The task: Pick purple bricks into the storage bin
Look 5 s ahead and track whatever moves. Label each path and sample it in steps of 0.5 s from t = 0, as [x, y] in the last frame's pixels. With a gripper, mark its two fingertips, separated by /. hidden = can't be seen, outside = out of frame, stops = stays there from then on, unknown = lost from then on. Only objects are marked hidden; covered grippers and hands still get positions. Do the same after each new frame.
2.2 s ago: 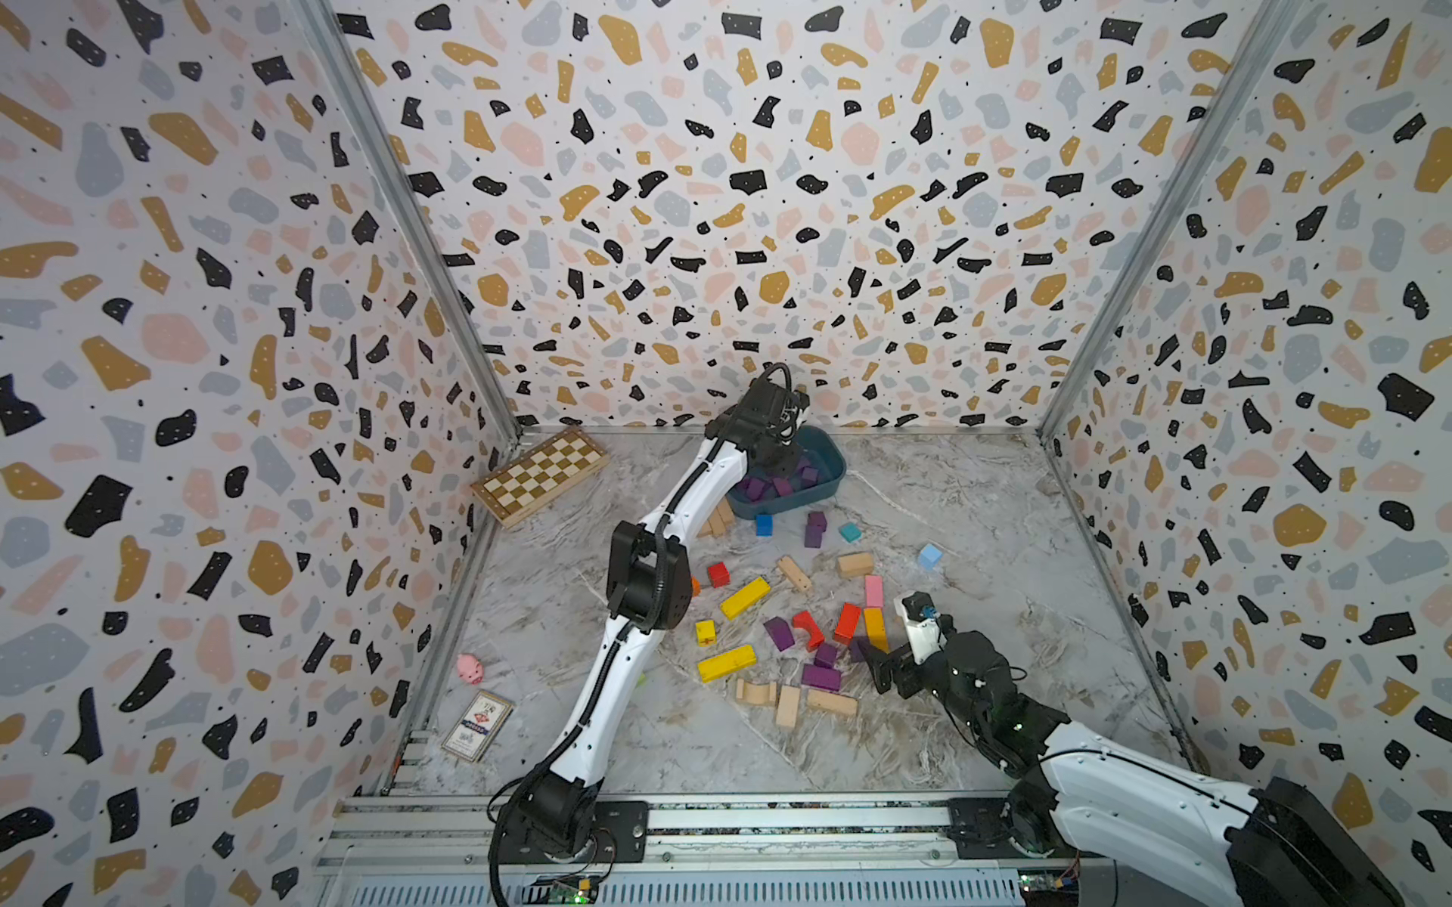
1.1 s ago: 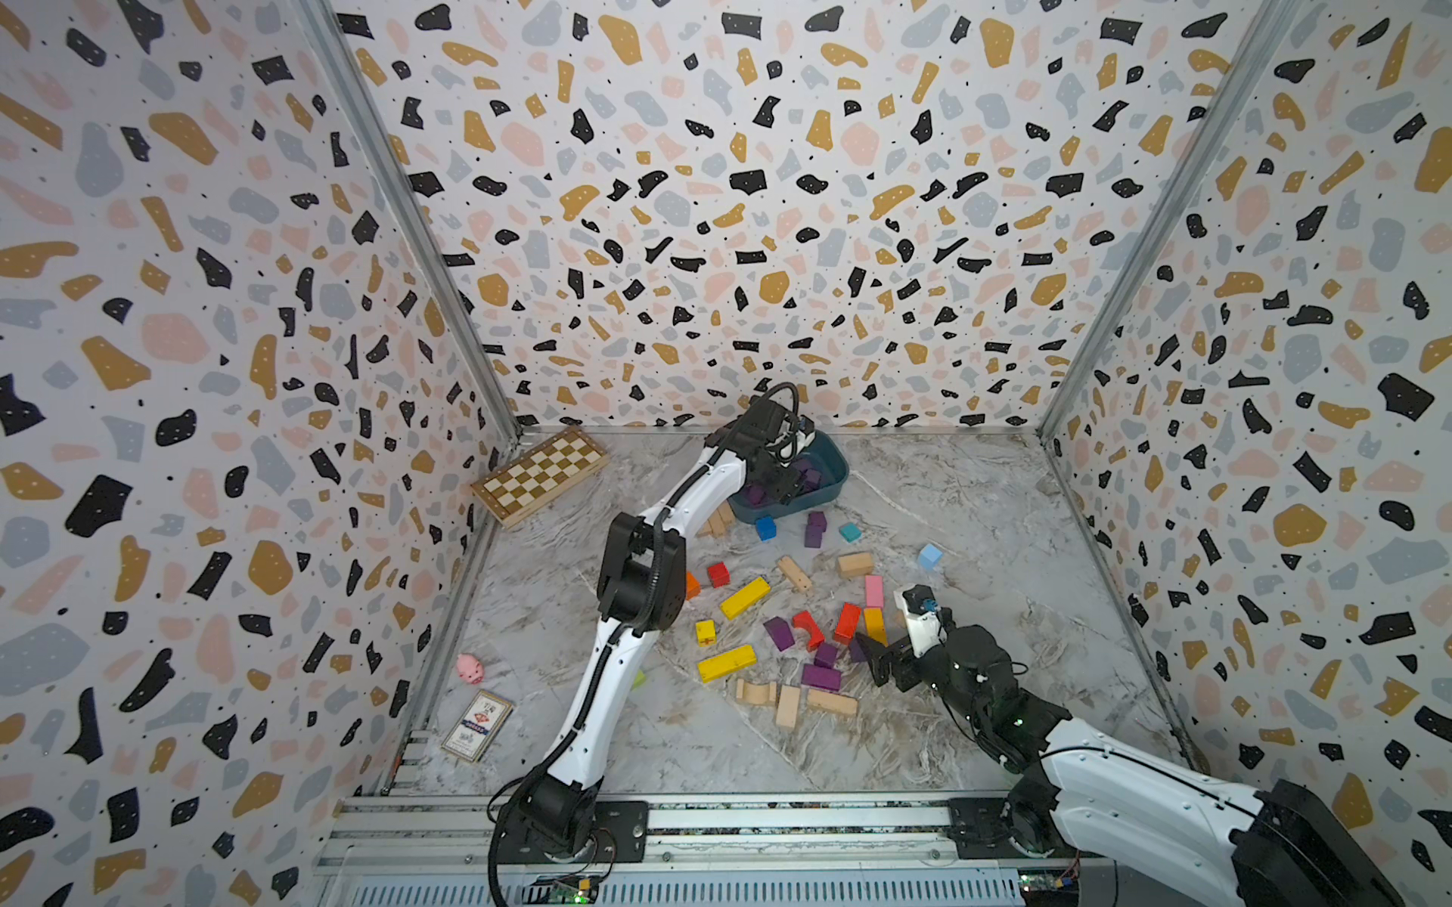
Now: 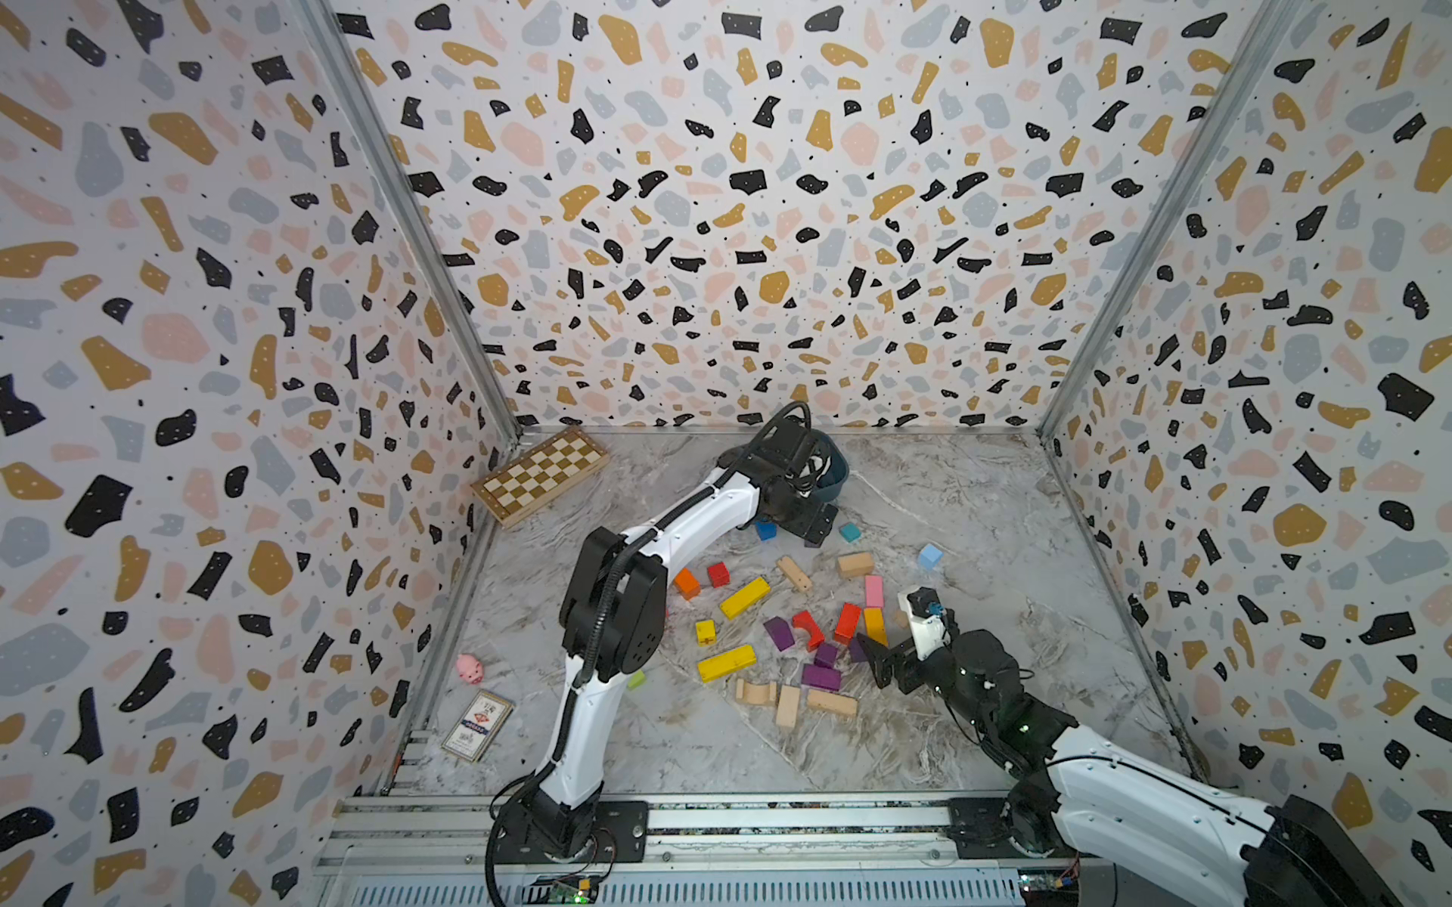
left gripper: [799, 533]/[824, 540] [801, 546]/[826, 553] [801, 537]/[824, 542] [801, 540]/[821, 544] [800, 519]/[820, 524] [799, 497]/[818, 501] [797, 476]/[815, 481] [778, 476]/[796, 479] [780, 478]/[798, 481] [780, 478]/[801, 481] [784, 490]/[809, 492]

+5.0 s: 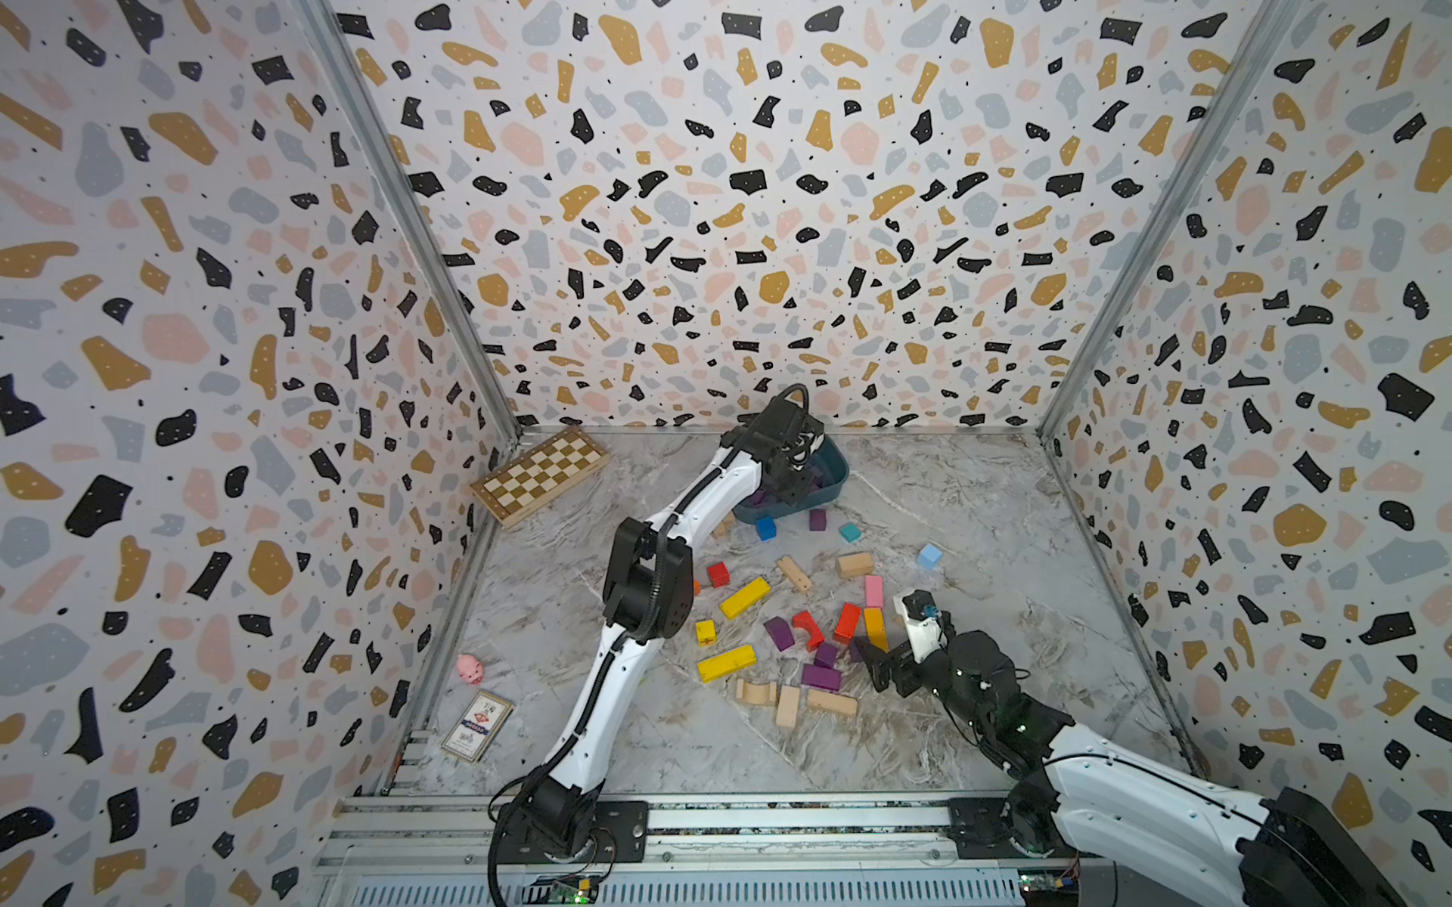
left gripper: [783, 488]/[808, 490] [808, 519]/[830, 522] [810, 531]/[833, 533] [812, 532]/[833, 534] [811, 530]/[830, 534] [808, 527]/[827, 531] [808, 525]/[826, 529] [810, 500]/[828, 503] [807, 482]/[825, 485] [795, 481]/[813, 483] [789, 483]/[809, 485]

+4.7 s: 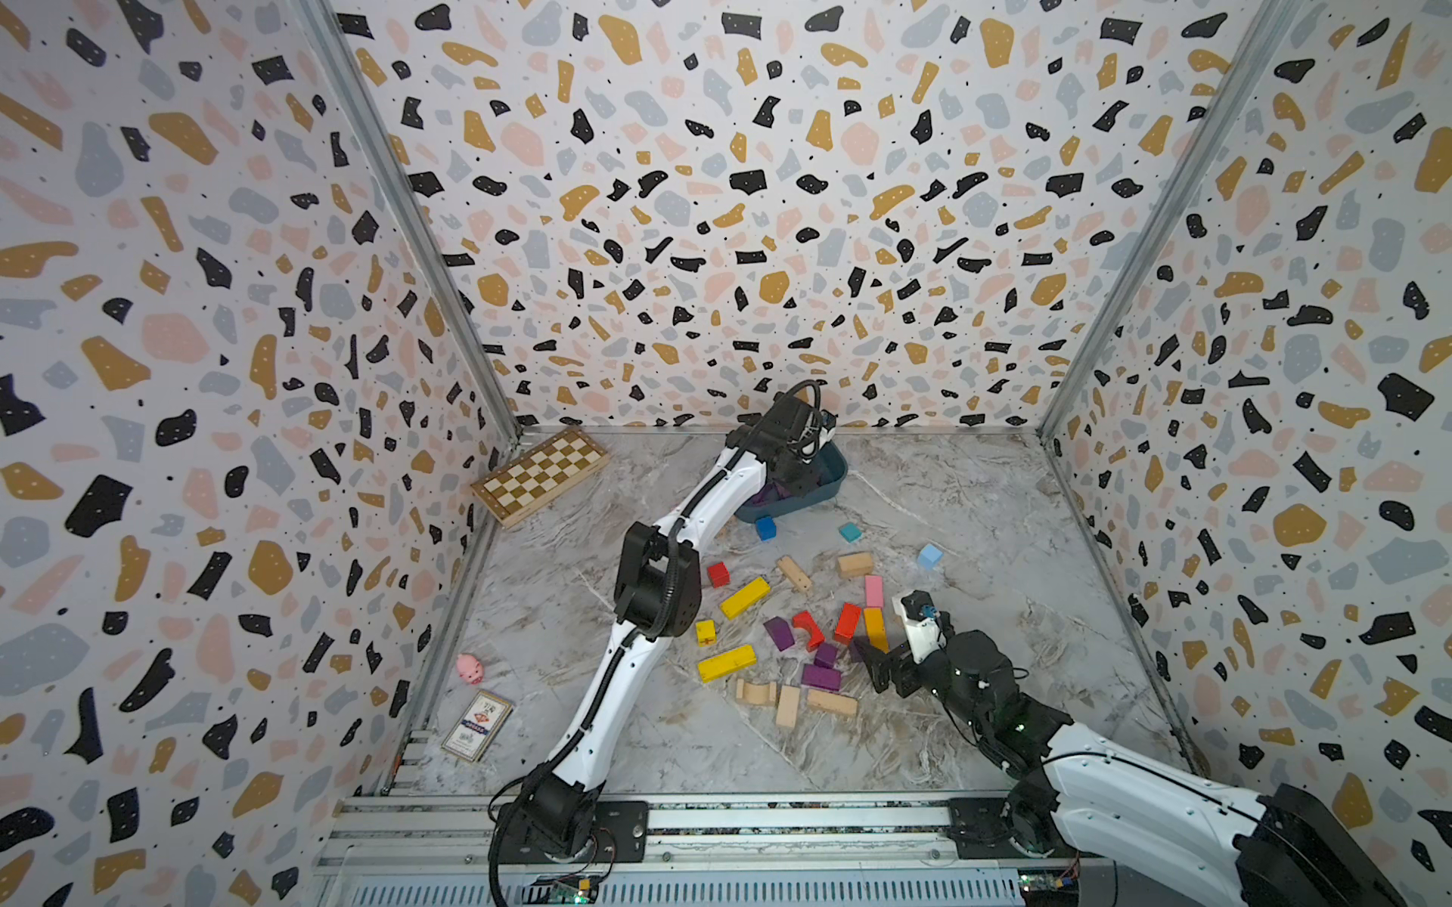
left gripper: [789, 481]/[808, 483] [789, 485]/[810, 487] [787, 492]/[814, 497] [751, 549]/[767, 567] [715, 605]/[720, 638] [709, 632]/[703, 671] [717, 638]/[707, 679] stops
right gripper: [876, 680]/[860, 639] [876, 680]/[860, 639] [876, 680]/[860, 639] [871, 678]/[859, 638] [866, 676]/[858, 638] [861, 672]/[857, 637] [856, 663]/[857, 639] [846, 641]/[853, 626] [828, 599]/[837, 585] [816, 510]/[822, 497] [803, 475]/[807, 461]

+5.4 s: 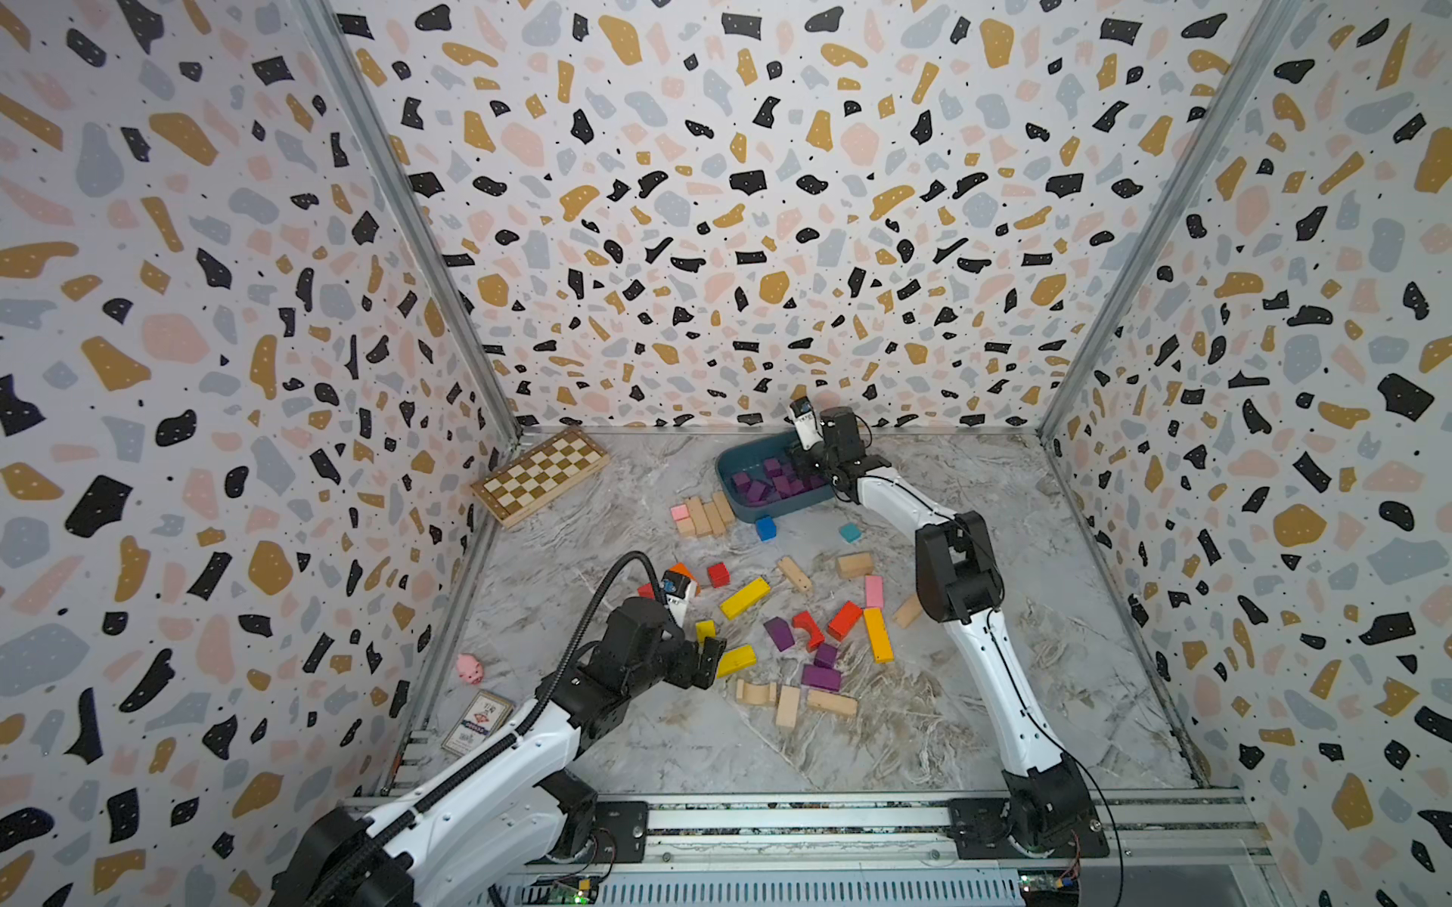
purple rectangular brick: [778, 633] [778, 633] [778, 633] [778, 633] [778, 633] [778, 633] [778, 633] [778, 633] [778, 633] [776, 633] [782, 603]
right gripper: [792, 467]/[796, 453] [783, 469]/[789, 451] [805, 453]/[808, 431] [794, 557]/[807, 534] [782, 660]/[805, 637] [778, 662]/[799, 639] [774, 657]/[794, 636] [774, 649]/[792, 630] [769, 642]/[787, 628] [767, 635]/[785, 626] [775, 610]/[791, 596]

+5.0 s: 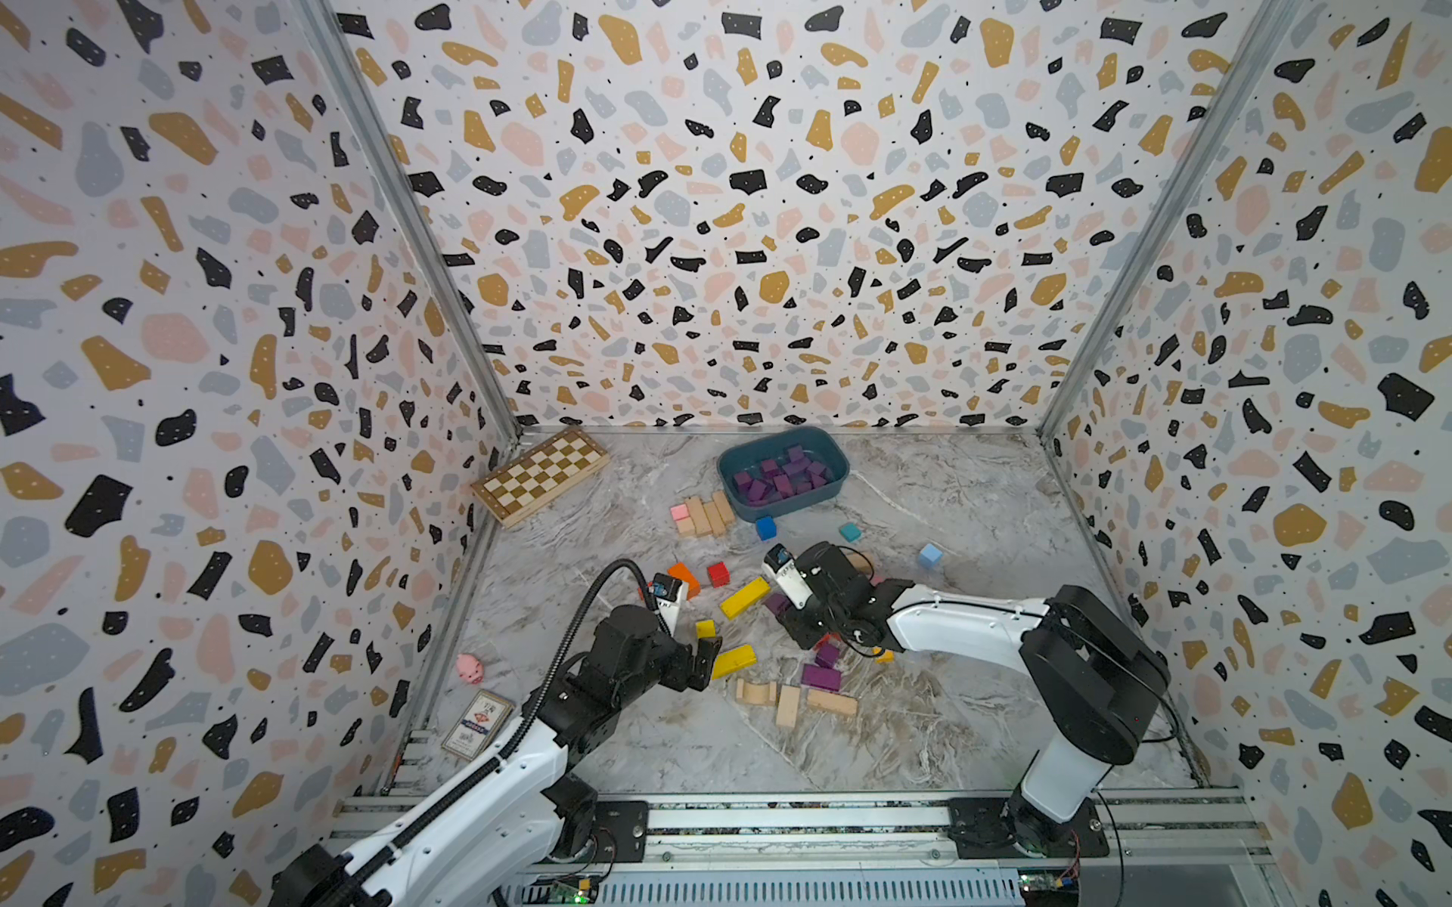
purple rectangular brick: [780, 608] [797, 535] [810, 467] stops
right gripper: [774, 614]/[789, 601] [796, 545]/[807, 529] [816, 478]/[818, 458] [810, 465]/[806, 444] [811, 473]/[802, 450] [812, 476]/[801, 451] [815, 467]/[798, 441] [817, 497]/[804, 471] [817, 575]/[820, 554] [817, 652]/[836, 636] [817, 673]/[835, 653]

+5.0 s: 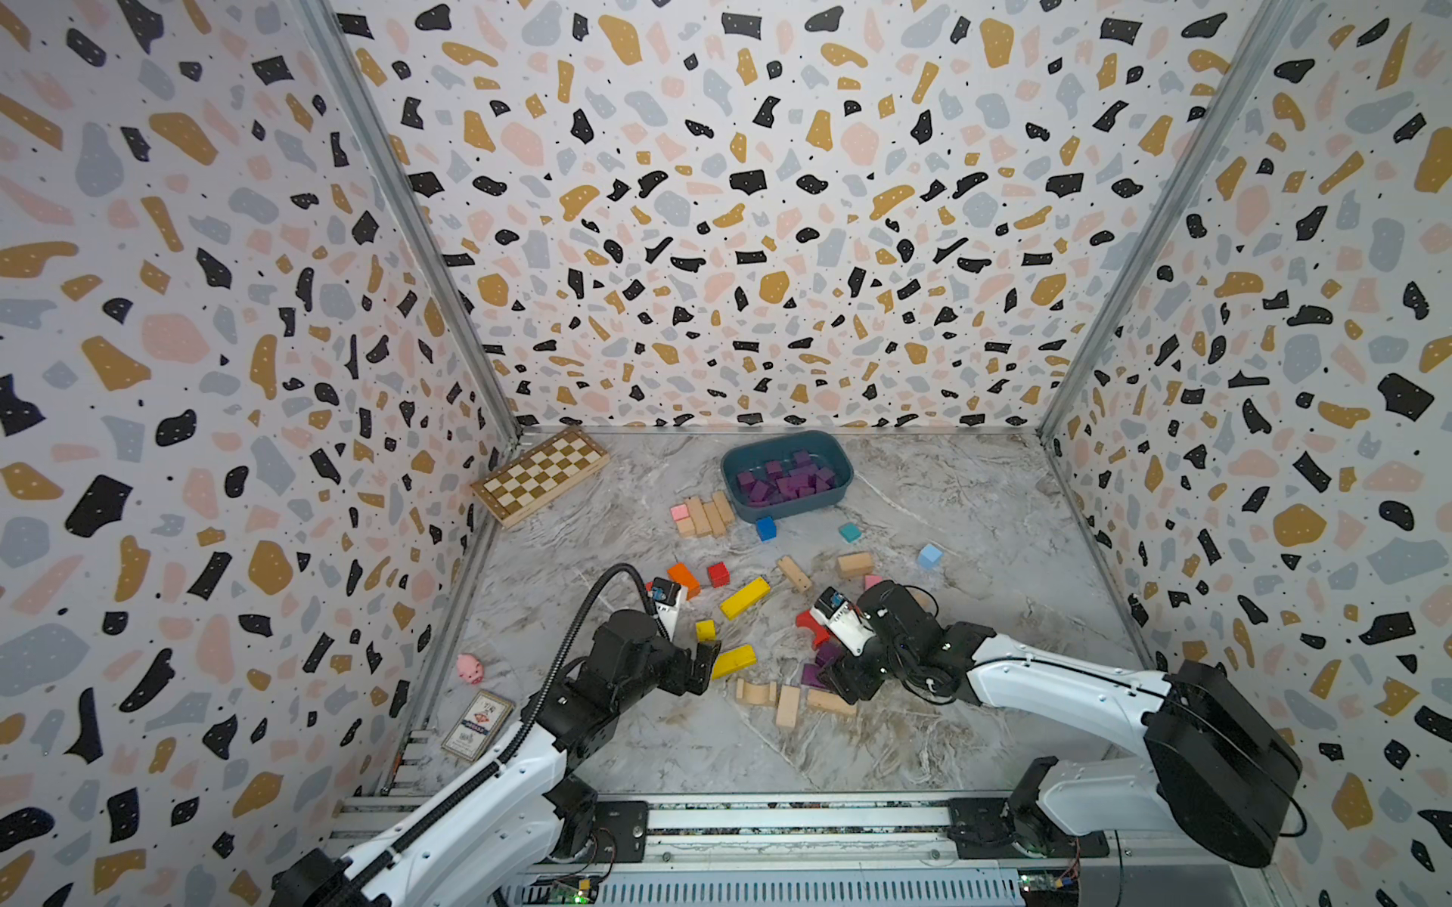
right gripper: [817, 673]/[835, 653] [817, 666]/[835, 648] [817, 660]/[833, 646] [816, 655]/[832, 643] [811, 614]/[827, 602] [807, 566]/[822, 552] [802, 484]/[814, 471] [819, 444]/[831, 432] [819, 448]/[830, 437] [815, 453]/[826, 442] [808, 456]/[821, 442]

